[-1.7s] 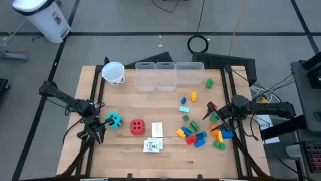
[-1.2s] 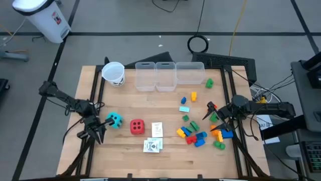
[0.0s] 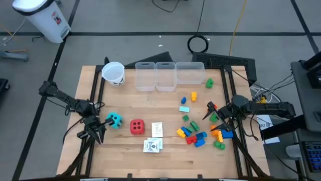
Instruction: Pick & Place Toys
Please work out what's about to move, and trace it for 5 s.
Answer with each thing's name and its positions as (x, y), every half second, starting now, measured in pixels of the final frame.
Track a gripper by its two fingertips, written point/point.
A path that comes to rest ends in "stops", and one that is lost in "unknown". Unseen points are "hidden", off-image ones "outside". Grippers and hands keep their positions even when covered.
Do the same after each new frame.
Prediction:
robot's left gripper: (102, 144)/(100, 145) (102, 144)/(100, 145) (102, 144)/(100, 145) (107, 139)/(105, 140) (112, 127)/(110, 129) (111, 125)/(110, 127) (113, 122)/(112, 124) (116, 116)/(115, 119) (121, 106)/(120, 110) (144, 126)/(139, 142) (154, 142)/(149, 153)

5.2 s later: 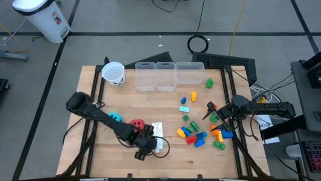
blue patterned card box: (151, 146) (151, 146) (151, 146) (151, 146) hidden hidden (150, 93) (144, 69) (146, 73) (151, 73) (153, 73)
robot's left gripper: (155, 139)/(152, 150) (155, 139)/(153, 151) (154, 139)/(152, 152) (154, 138)/(153, 150) (153, 147)/(152, 151) (160, 139)/(160, 142) (158, 79)/(159, 81) (146, 70)/(147, 70) (147, 73)/(150, 73) (147, 70)/(153, 71) (163, 89)/(164, 95)

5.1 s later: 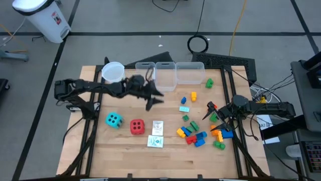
white card box: (157, 128) (157, 128) (157, 128) (157, 128) (159, 129) (154, 114) (152, 109) (153, 110) (153, 111) stops
large red die: (137, 127) (137, 127) (138, 125) (130, 117) stops
robot's left gripper: (164, 96)/(164, 102) (155, 126)/(153, 135) (157, 120)/(157, 128) (156, 112)/(157, 120) (159, 128)/(158, 136) (156, 104)/(156, 112) (150, 101)/(156, 107) (150, 103)/(157, 111) (149, 106)/(157, 113) (151, 108)/(160, 113) (153, 111)/(162, 116)

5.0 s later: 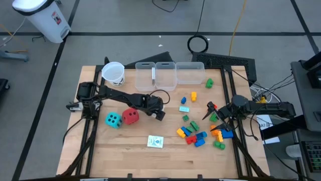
white card box: (155, 111) (157, 112) (161, 112) (157, 112) (152, 112) (152, 111) (151, 110) (149, 109) (150, 107) (149, 97) (147, 79)
robot's left gripper: (153, 111)/(162, 116) (152, 111)/(162, 116) (157, 109)/(166, 115) (143, 108)/(152, 115) (145, 108)/(155, 115) (146, 105)/(154, 113) (146, 103)/(154, 112) (146, 104)/(154, 113) (147, 105)/(153, 112) (144, 93)/(151, 99) (142, 75)/(150, 77)

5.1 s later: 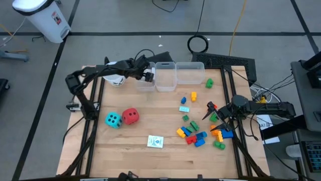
light blue card box: (155, 142) (155, 142) (155, 142) (155, 142) (155, 142) (156, 136) (156, 135) (156, 136) (160, 125) (148, 73) (146, 76)
robot's left gripper: (141, 75)/(149, 77) (141, 73)/(150, 77) (151, 77)/(155, 83) (155, 125)/(153, 136) (156, 139)/(154, 151) (157, 133)/(155, 146) (159, 128)/(157, 141) (159, 129)/(157, 142) (161, 119)/(162, 129) (147, 70)/(155, 75) (145, 74)/(153, 75)

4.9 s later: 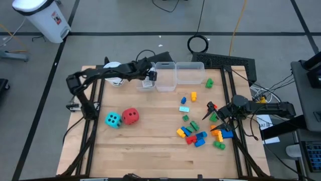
robot's left gripper: (145, 74)/(153, 75) (143, 73)/(153, 75) (148, 66)/(157, 72) (140, 69)/(148, 80) (131, 78)/(138, 89) (128, 82)/(135, 90) (126, 101)/(133, 108) (140, 113)/(144, 122) (126, 114)/(129, 127) (110, 114)/(112, 127) (113, 116)/(114, 125)

